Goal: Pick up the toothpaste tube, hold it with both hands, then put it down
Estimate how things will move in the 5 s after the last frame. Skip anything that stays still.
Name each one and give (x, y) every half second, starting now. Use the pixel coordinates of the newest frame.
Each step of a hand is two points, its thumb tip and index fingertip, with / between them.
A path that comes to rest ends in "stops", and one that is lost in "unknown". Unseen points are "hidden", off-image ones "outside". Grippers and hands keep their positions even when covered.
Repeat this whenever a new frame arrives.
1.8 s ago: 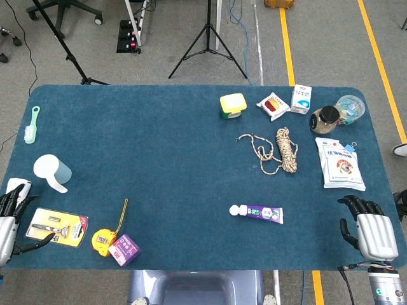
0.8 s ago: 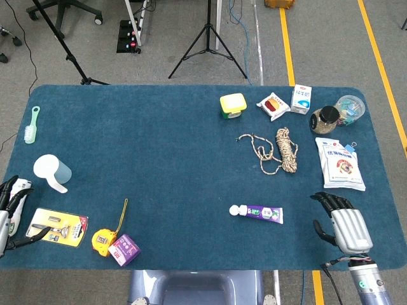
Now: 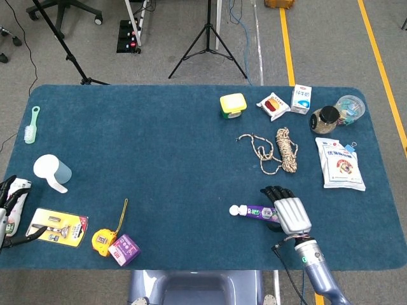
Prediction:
left robot hand: (47, 226)/(31, 189) (39, 229)/(22, 193) (39, 230)/(22, 193) (38, 231)/(21, 194) (37, 231)/(20, 194) (34, 231)/(16, 194) (34, 231)/(15, 194) (32, 231)/(14, 194) (44, 229)/(29, 191) (68, 226)/(60, 187) (118, 226)/(119, 184)
right robot hand: (268, 224)/(261, 191) (264, 221)/(258, 193) (263, 218)/(257, 192) (261, 215)/(255, 193) (256, 213)/(254, 196) (255, 214)/(254, 199) (258, 215)/(258, 202) (258, 214)/(260, 203) (255, 213)/(257, 203) (251, 214)/(252, 203) (245, 215)/(246, 203)

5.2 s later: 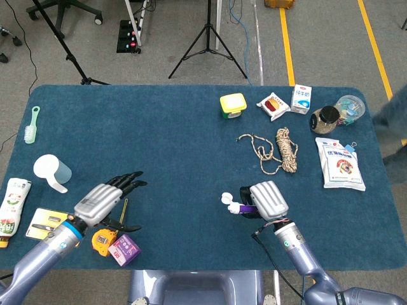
purple toothpaste tube: (249, 209) (248, 213) (247, 213) (243, 212) (246, 208) (249, 205) (247, 204) (242, 204) (239, 203) (237, 203) (235, 203)
left robot hand: (141, 227)/(147, 184) (197, 220)/(200, 194) (215, 216)/(215, 190) (225, 214)/(224, 190) (230, 214)/(229, 192) (231, 216)/(229, 194) (230, 211)/(232, 175) (231, 203)/(236, 172) (236, 193)/(243, 167) (244, 193)/(250, 167) (244, 190)/(249, 162)
right robot hand: (242, 215)/(244, 203) (241, 219)/(243, 207) (239, 218)/(242, 207) (235, 217)/(238, 206) (237, 213)/(242, 203) (240, 208)/(245, 199) (237, 207)/(244, 199) (231, 207)/(240, 200) (226, 203)/(236, 196) (223, 203)/(230, 193) (221, 202)/(229, 191)

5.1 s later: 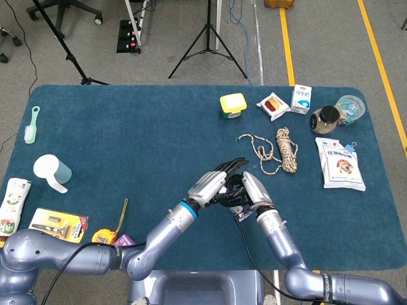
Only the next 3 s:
purple toothpaste tube: (235, 203) (236, 202) (237, 201) (240, 202) (247, 205) (249, 207) (249, 208)
left robot hand: (244, 190)/(249, 161) (245, 186)/(249, 159) (245, 185)/(249, 158) (233, 175)/(238, 147) (203, 169)/(208, 139) (162, 172)/(167, 143) (124, 178)/(122, 144)
right robot hand: (221, 201)/(229, 191) (221, 200)/(230, 189) (222, 200)/(230, 189) (224, 200)/(235, 192) (234, 207)/(243, 198) (243, 213)/(240, 182) (260, 194)/(256, 182)

